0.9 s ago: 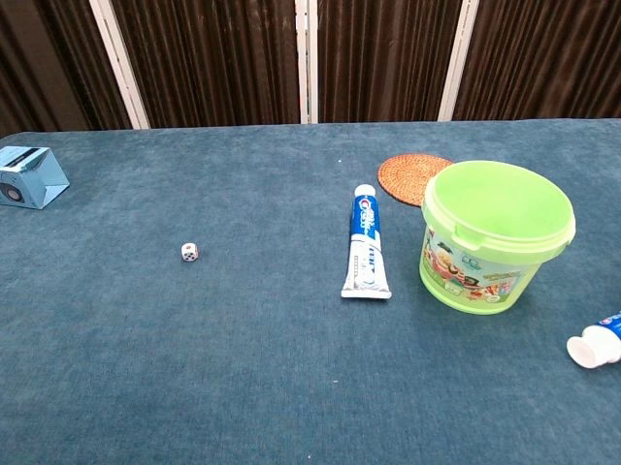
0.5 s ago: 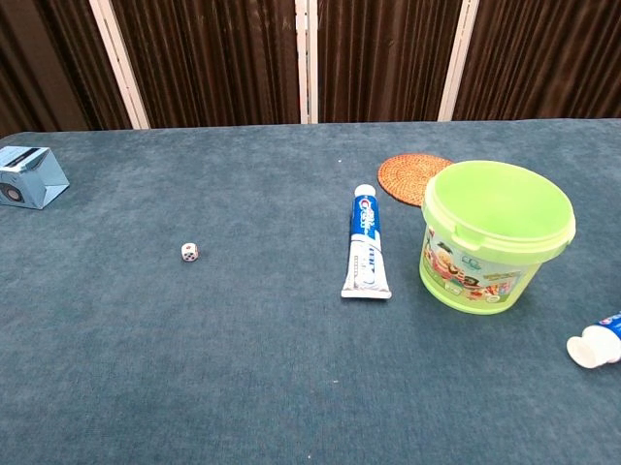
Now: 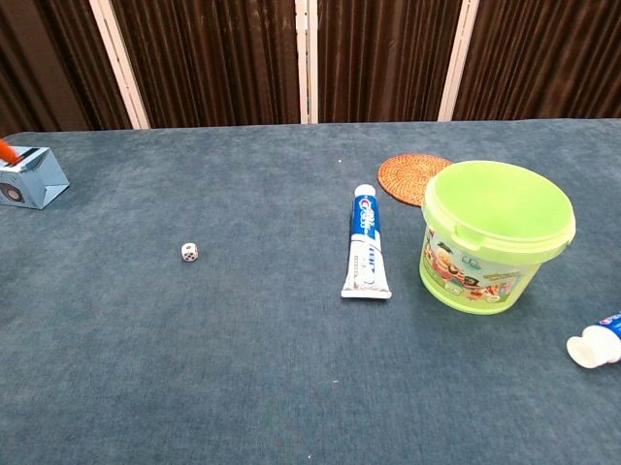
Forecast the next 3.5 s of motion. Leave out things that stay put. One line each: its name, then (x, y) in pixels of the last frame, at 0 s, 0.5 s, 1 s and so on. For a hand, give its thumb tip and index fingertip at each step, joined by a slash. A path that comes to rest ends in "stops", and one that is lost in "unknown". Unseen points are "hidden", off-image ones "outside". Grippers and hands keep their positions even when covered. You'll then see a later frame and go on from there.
small white die: (189, 252) (189, 252) (189, 252) (189, 252) (187, 252) (197, 219) (218, 184) (245, 252)
robot hand: (0, 213)/(17, 160) (131, 237)/(144, 203) (170, 253)/(181, 225) (188, 257)/(198, 239) (188, 256)/(197, 244) (197, 222)/(207, 211) (194, 169)/(212, 140) (145, 169)/(177, 93)

